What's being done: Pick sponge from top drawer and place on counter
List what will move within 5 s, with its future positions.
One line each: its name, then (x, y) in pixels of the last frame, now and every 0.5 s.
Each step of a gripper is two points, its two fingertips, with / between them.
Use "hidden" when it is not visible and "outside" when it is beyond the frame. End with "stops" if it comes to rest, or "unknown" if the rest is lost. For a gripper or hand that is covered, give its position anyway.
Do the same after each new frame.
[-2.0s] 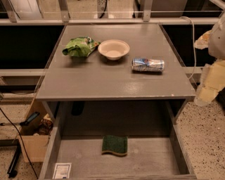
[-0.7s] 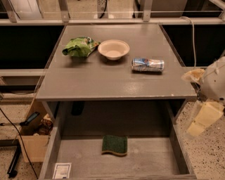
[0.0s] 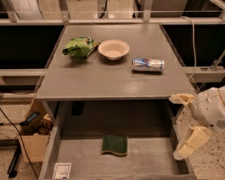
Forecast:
robot gripper: (170, 98)/(176, 157) (166, 103)/(173, 160) (161, 112)/(166, 168) (154, 125)/(152, 176) (148, 126)/(142, 168) (142, 116)/(135, 155) (139, 119)/(133, 157) (137, 123)/(129, 161) (136, 126)/(126, 163) (134, 127)/(121, 165) (132, 128)/(117, 166)

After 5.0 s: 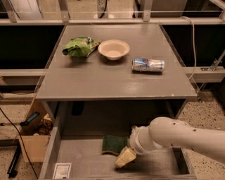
green and yellow sponge: (115, 146) (115, 145) (115, 144) (116, 143) (118, 142) (123, 140) (130, 141) (136, 134) (134, 113) (127, 90) (115, 75)
robot gripper: (132, 128)/(117, 166) (128, 132)/(117, 159) (125, 136)/(118, 153) (125, 137)/(118, 152) (127, 136)/(121, 151) (132, 135)/(126, 150) (140, 134)/(134, 152) (146, 125)/(140, 146) (145, 103)/(140, 124) (139, 79)/(134, 99) (127, 64)/(122, 83)

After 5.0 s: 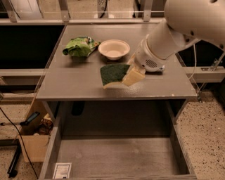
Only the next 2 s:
green and yellow sponge: (115, 75) (110, 77) (104, 78) stops
robot gripper: (127, 64)/(122, 83) (121, 66)/(117, 83) (115, 68)/(111, 84) stops

